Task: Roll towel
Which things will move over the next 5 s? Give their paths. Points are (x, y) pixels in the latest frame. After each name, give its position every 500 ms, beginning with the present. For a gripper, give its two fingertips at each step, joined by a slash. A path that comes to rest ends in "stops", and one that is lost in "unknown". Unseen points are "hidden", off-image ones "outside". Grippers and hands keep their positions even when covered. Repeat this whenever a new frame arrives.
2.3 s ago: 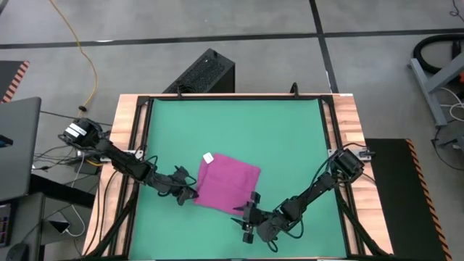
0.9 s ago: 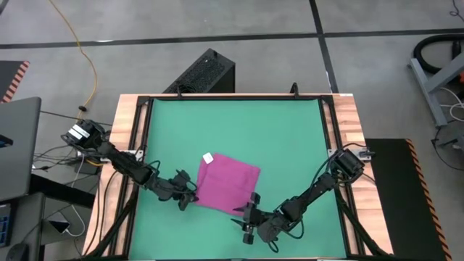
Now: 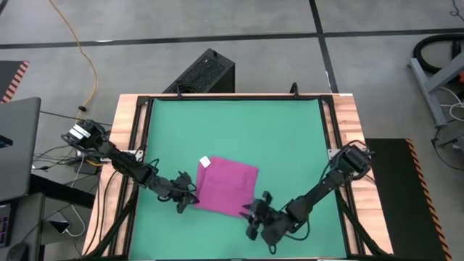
magenta towel: (225, 186) (225, 186) (225, 186) (225, 187) (223, 187) (221, 188) (219, 188) (219, 184) (217, 158) (218, 124) (222, 138)
robot's left gripper: (200, 202)/(200, 202) (200, 202)/(200, 202) (200, 202)/(200, 202) (201, 201)/(201, 201) (201, 201)/(201, 201) (203, 202)/(203, 202) (202, 203)/(202, 203) (197, 186)/(197, 186) (196, 155)/(196, 155) (194, 113)/(194, 113) (198, 148)/(198, 148)
robot's right gripper: (239, 215)/(243, 208) (250, 209)/(255, 207) (244, 209)/(251, 206) (238, 212)/(245, 209) (237, 213)/(242, 209) (239, 209)/(240, 209) (238, 204)/(238, 204) (240, 179)/(240, 179) (238, 144)/(238, 144) (238, 114)/(238, 114) (241, 142)/(242, 141)

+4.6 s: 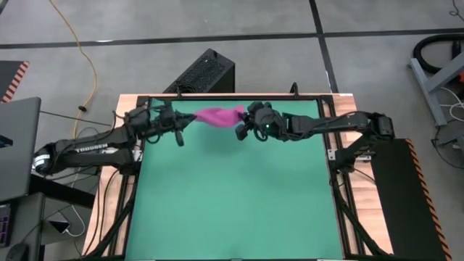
magenta towel: (218, 117) (223, 143) (225, 163) (224, 170) (224, 170) (224, 169) (224, 169) (223, 169) (223, 170) (222, 170) (217, 157)
robot's left gripper: (197, 116)/(197, 116) (197, 155)/(197, 155) (196, 168)/(196, 168) (196, 168)/(196, 168) (195, 166)/(195, 166) (196, 166)/(196, 166) (196, 167)/(196, 167) (196, 169)/(196, 169) (198, 166)/(198, 166) (198, 163)/(198, 163) (188, 152)/(188, 152)
robot's right gripper: (237, 114)/(238, 114) (242, 153)/(243, 151) (248, 175)/(250, 171) (235, 205)/(238, 195) (222, 211)/(224, 201) (221, 204)/(224, 195) (226, 197)/(229, 191) (232, 192)/(232, 192) (239, 177)/(240, 177) (241, 157)/(241, 156) (246, 143)/(246, 143)

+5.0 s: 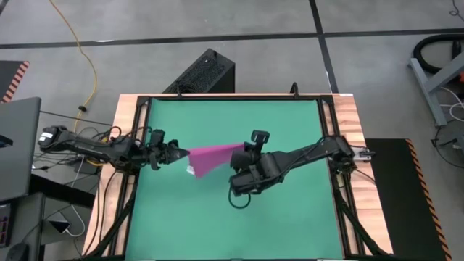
magenta towel: (217, 157) (220, 154) (220, 149) (217, 129) (213, 123) (211, 127) (215, 147) (220, 168) (219, 173) stops
robot's left gripper: (188, 152)/(188, 152) (192, 147)/(192, 147) (192, 141)/(192, 141) (193, 120)/(193, 120) (197, 88)/(197, 88) (196, 123)/(196, 123) (194, 154)/(194, 154) (192, 176)/(192, 176) (188, 183)/(188, 183) (190, 189)/(190, 189) (195, 190)/(195, 190)
robot's right gripper: (246, 143)/(246, 143) (246, 141)/(246, 140) (247, 131)/(247, 131) (230, 113)/(230, 113) (226, 87)/(226, 87) (227, 116)/(228, 115) (234, 150)/(234, 150) (234, 188)/(234, 188) (234, 199)/(234, 199) (232, 203)/(232, 202) (232, 203)/(232, 203)

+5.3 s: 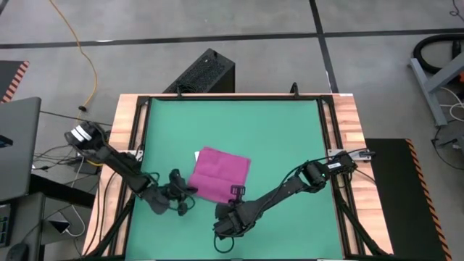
magenta towel: (220, 176) (220, 180) (219, 183) stops
robot's left gripper: (199, 191)/(199, 191) (197, 197)/(197, 197) (196, 199)/(196, 199) stops
robot's right gripper: (230, 204)/(230, 203) (232, 206)/(232, 205) (231, 201)/(233, 193) (212, 184)/(212, 176) (202, 168)/(202, 162) (204, 165)/(204, 159) (207, 160)/(207, 157) (205, 160)/(206, 158) (203, 172)/(203, 171) (208, 161)/(208, 161) (197, 166)/(197, 166)

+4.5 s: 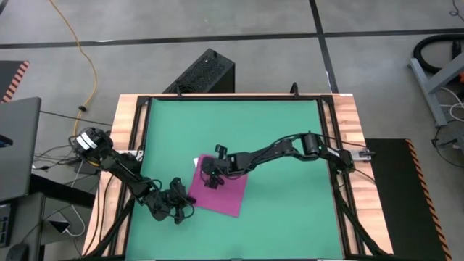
robot's left gripper: (194, 201)/(194, 201) (194, 201)/(194, 201) (194, 201)/(194, 201) (194, 201)/(194, 201) (194, 202)/(194, 202) (194, 202)/(194, 202) (194, 202)/(194, 202) (194, 202)/(194, 202) (198, 203)/(198, 203) (199, 202)/(199, 202) (211, 178)/(211, 178)
robot's right gripper: (208, 161)/(208, 161) (196, 166)/(197, 166) (195, 171)/(196, 171) (201, 159)/(201, 159) (208, 164)/(209, 164) (228, 170)/(228, 170) (235, 172)/(235, 172) (248, 174)/(248, 174) (231, 186)/(231, 185) (226, 210)/(226, 210) (234, 207)/(234, 207)

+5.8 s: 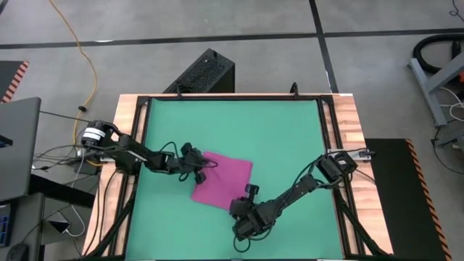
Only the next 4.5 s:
robot's left gripper: (207, 160)/(207, 160) (207, 166)/(207, 166) (207, 166)/(207, 166) (196, 200)/(195, 201) (183, 200)/(181, 207) (168, 210)/(164, 217) (178, 194)/(175, 201) (185, 201)/(183, 207) (193, 203)/(191, 209) (202, 205)/(200, 210)
robot's right gripper: (238, 199)/(238, 199) (237, 191)/(237, 191) (239, 198)/(239, 197) (251, 212)/(252, 209) (275, 196)/(278, 191) (297, 175)/(297, 173) (265, 201)/(264, 197) (237, 211)/(237, 208) (239, 209)/(239, 204) (240, 211)/(241, 201)

